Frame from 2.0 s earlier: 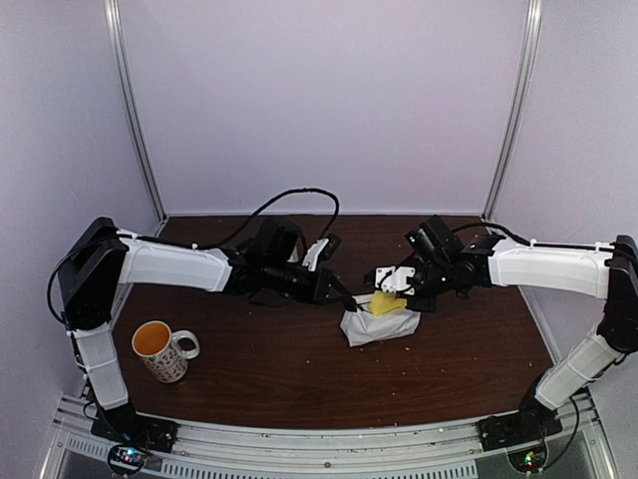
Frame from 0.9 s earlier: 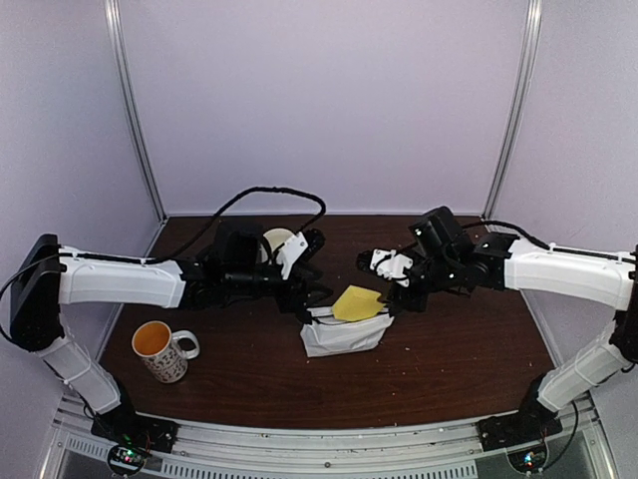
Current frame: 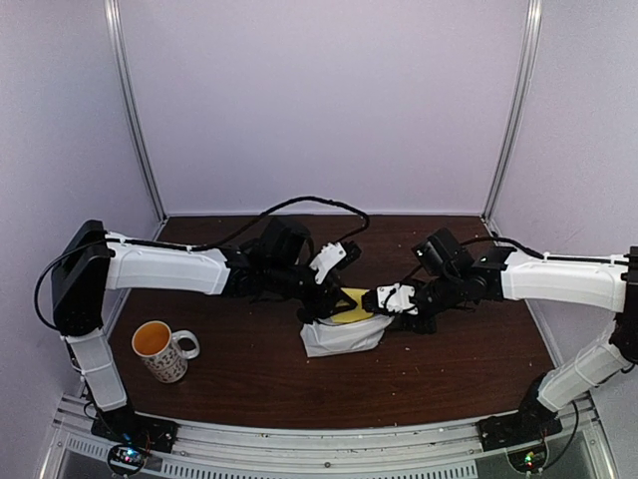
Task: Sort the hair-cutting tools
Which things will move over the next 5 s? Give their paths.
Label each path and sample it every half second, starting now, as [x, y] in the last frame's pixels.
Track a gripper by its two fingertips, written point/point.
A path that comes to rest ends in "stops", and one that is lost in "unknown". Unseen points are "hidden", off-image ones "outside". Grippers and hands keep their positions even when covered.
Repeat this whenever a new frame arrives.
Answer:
yellow sponge: [354, 306] [353, 307] [352, 307] [346, 318] [346, 307] [333, 319] [336, 319] [326, 322] [325, 323] [327, 324] [341, 326]
robot's left gripper: [345, 290]/[355, 306] [347, 304]/[348, 305] [347, 301]/[348, 302] [339, 315]/[340, 316] [341, 298]/[342, 298] [328, 315]/[329, 316] [329, 314]/[330, 315] [313, 320]/[313, 321] [312, 317]/[312, 318] [314, 322]/[315, 324] [334, 324]/[335, 326]
robot's right gripper: [386, 330]/[384, 315] [371, 332]/[369, 318] [369, 338]/[368, 332] [370, 329]/[370, 328] [374, 338]/[371, 329] [384, 300]/[385, 287] [364, 316]/[363, 301] [354, 322]/[354, 306] [350, 330]/[348, 312] [345, 313]/[345, 311] [349, 321]/[349, 319]

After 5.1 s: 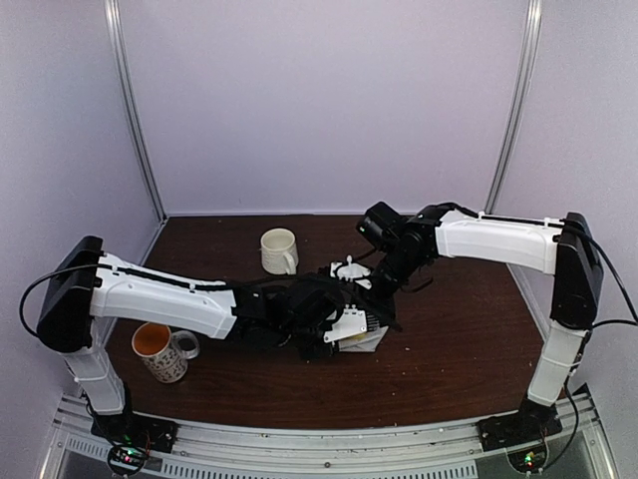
white zipper pouch: [348, 330] [347, 328] [348, 330] [347, 334] [350, 329] [350, 319] [351, 308] [349, 303] [351, 305] [350, 310] [348, 322]
yellow sponge: [346, 327] hidden hidden [349, 332] [355, 327] [354, 311] [352, 296] [347, 292] [350, 292] [349, 294] [348, 302]
robot's left gripper: [336, 328]/[336, 330] [331, 320]/[331, 321] [342, 321]/[342, 322] [344, 331]/[344, 332] [356, 333]/[356, 335] [346, 312]/[347, 313] [348, 294]/[348, 295] [351, 291]/[352, 291] [354, 288]/[354, 288] [353, 288]/[353, 289] [348, 295]/[348, 296]
robot's right gripper: [349, 321]/[349, 319] [347, 320]/[347, 318] [350, 318]/[350, 316] [351, 319]/[350, 318] [354, 316]/[354, 315] [367, 298]/[368, 290] [410, 309]/[408, 296] [382, 316]/[380, 296] [368, 316]/[364, 297] [356, 312]/[356, 311] [361, 328]/[360, 327]

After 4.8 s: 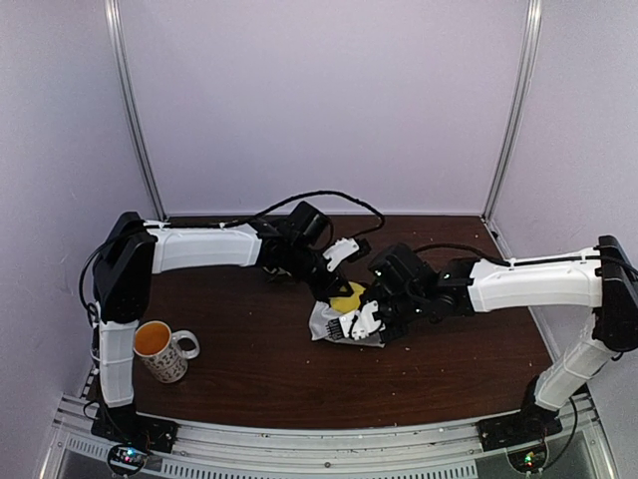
white zipper pouch: [349, 320] [348, 328] [349, 338] [354, 354] [354, 361] [352, 361] [352, 360] [349, 363] [350, 362] [356, 359] [361, 355]
yellow sponge: [348, 299] [346, 308] [343, 318] [350, 340] [352, 349] [353, 348] [352, 347] [349, 347] [349, 346] [354, 344] [353, 335]
robot's left gripper: [349, 292]/[350, 293] [334, 301]/[335, 302] [344, 315]/[344, 316] [345, 338]/[345, 339] [345, 345]/[345, 346] [346, 346]/[347, 347] [346, 343]/[347, 344] [345, 343]/[346, 344] [345, 342]/[345, 343] [350, 341]/[351, 342] [343, 324]/[349, 335]
robot's right gripper: [358, 323]/[357, 322] [362, 312]/[362, 311] [367, 322]/[366, 310] [401, 309]/[401, 291] [395, 341]/[393, 327] [399, 365]/[396, 356] [385, 356]/[383, 342] [381, 361]/[378, 344] [377, 350]/[377, 349] [382, 337]/[381, 336] [387, 328]/[387, 327]

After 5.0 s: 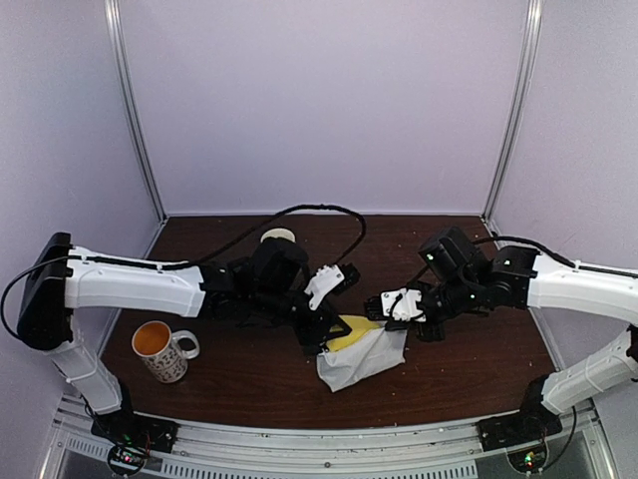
white zipper pouch: [362, 354] [364, 345] [363, 342] [363, 342] [365, 343] [365, 340] [363, 337] [365, 337] [361, 329] [357, 328] [346, 320]
yellow sponge: [353, 334] [362, 326] [358, 323] [359, 324] [362, 329] [361, 327] [361, 324] [363, 339] [359, 323] [356, 323] [349, 313]
robot's left gripper: [342, 320]/[349, 332] [290, 327]/[310, 339] [305, 317]/[320, 319] [324, 316]/[324, 316] [326, 318]/[326, 318] [325, 312]/[325, 312] [325, 314]/[325, 314] [323, 313]/[323, 313] [323, 311]/[323, 311] [324, 314]/[325, 314] [314, 312]/[321, 314]
robot's right gripper: [387, 328]/[387, 327] [391, 342]/[387, 322] [369, 337]/[369, 316] [364, 323]/[366, 301] [362, 325]/[362, 324] [371, 322]/[371, 321] [371, 311]/[371, 310] [362, 352]/[362, 340] [369, 327]/[370, 312] [364, 332]/[365, 325] [362, 338]/[365, 320]

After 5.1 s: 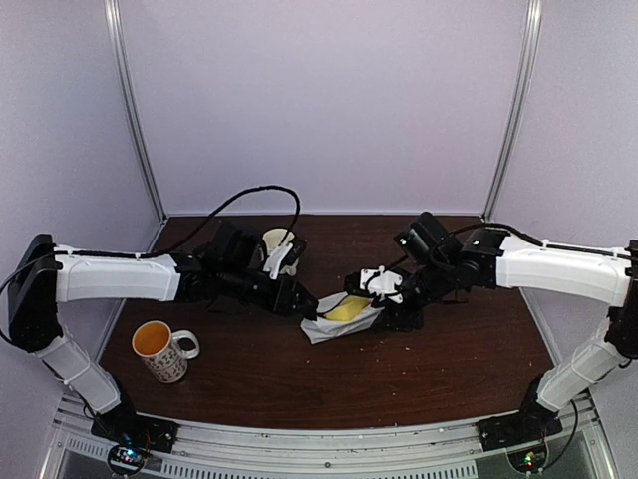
white zipper pouch: [343, 317] [341, 317] [340, 317] [342, 318] [351, 319] [359, 318] [363, 314] stops
yellow sponge: [347, 310] [346, 309] [345, 308] [348, 307] [353, 307] [357, 308] stops
robot's left gripper: [305, 302]/[317, 305] [312, 273]/[326, 281] [320, 295]/[333, 301] [324, 296]/[337, 302] [333, 289]/[356, 298] [334, 296]/[359, 303] [321, 305]/[349, 316] [313, 252]/[342, 268] [288, 250]/[307, 259] [306, 300]/[319, 301] [317, 290]/[326, 290]
robot's right gripper: [372, 329]/[373, 306] [377, 320]/[374, 305] [370, 312]/[367, 297] [370, 308]/[370, 307] [380, 311]/[379, 310] [379, 312]/[379, 311] [385, 315]/[385, 314] [386, 306]/[385, 291] [384, 263]/[398, 225] [373, 283]/[380, 273] [366, 304]/[372, 296]

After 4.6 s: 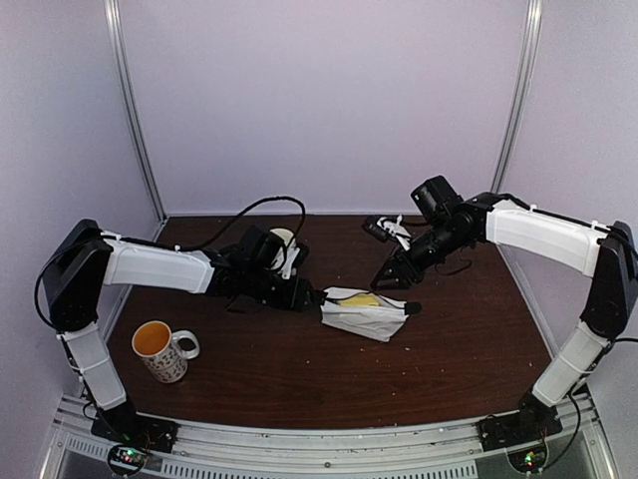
white zipper pouch: [364, 314] [364, 314] [363, 314] [360, 315] [358, 317] [357, 317] [357, 317] [357, 317] [345, 317] [337, 317] [338, 318]
robot's left gripper: [306, 302]/[320, 303] [318, 291]/[327, 291] [319, 297]/[320, 297] [313, 301]/[314, 301] [314, 301]/[315, 301] [315, 302]/[315, 302] [315, 302]/[315, 302] [313, 304]/[313, 304] [300, 297]/[301, 297] [290, 302]/[291, 302] [299, 305]/[303, 305]
robot's right gripper: [372, 288]/[378, 278] [365, 306]/[371, 299] [355, 305]/[361, 299] [339, 305]/[344, 301] [329, 311]/[337, 309] [324, 309]/[330, 308] [326, 305]/[329, 305] [329, 305]/[329, 305] [367, 293]/[368, 293] [389, 292]/[391, 292] [343, 304]/[349, 301]

